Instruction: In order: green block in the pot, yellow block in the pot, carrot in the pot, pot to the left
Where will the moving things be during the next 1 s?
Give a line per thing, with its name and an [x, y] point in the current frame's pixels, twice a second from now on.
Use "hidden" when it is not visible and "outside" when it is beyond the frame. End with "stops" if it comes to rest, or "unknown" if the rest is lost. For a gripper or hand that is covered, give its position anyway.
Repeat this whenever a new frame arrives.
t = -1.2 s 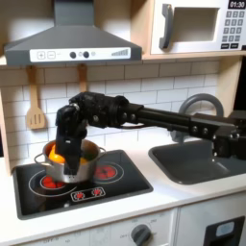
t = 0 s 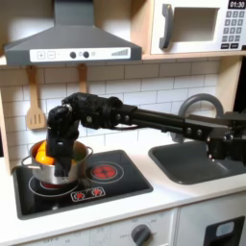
silver pot with toy food: [58, 162] [57, 168] [57, 172]
gripper: [60, 168] [60, 175] [61, 175]

